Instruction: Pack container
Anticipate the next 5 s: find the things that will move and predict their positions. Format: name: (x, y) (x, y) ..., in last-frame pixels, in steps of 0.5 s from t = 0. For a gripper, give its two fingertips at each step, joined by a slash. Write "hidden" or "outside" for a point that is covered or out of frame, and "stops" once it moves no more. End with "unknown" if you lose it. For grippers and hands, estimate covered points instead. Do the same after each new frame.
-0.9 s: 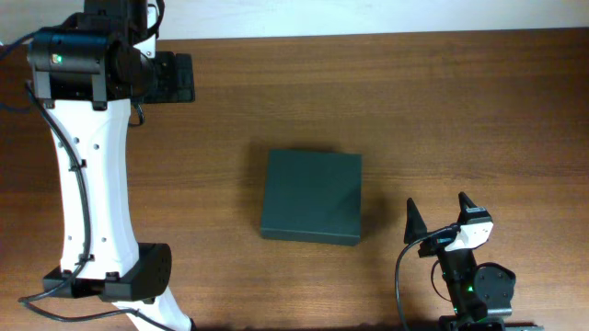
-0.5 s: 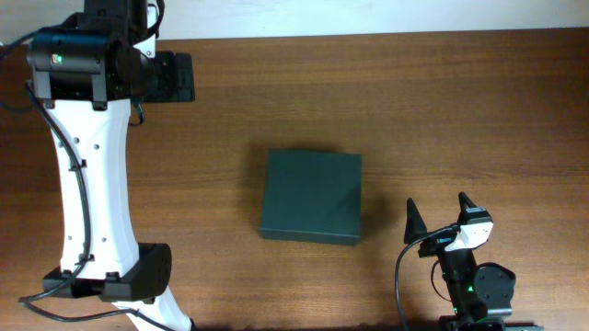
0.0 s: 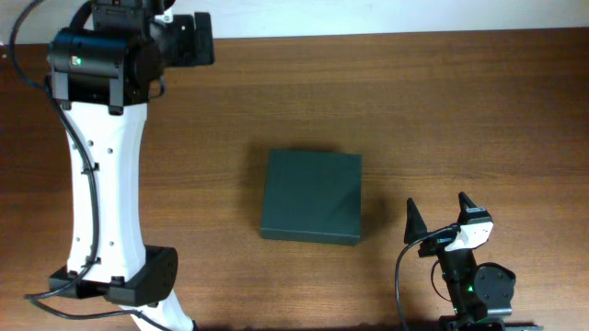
robot's left gripper: (141, 34)/(202, 33) outside (114, 63)/(179, 61) (99, 149)/(160, 141) (99, 171)/(161, 163) (100, 184)/(162, 176) (98, 193)/(161, 185) (111, 198)/(173, 194) (133, 196)/(188, 193) (148, 206)/(197, 203) (148, 207)/(198, 204)

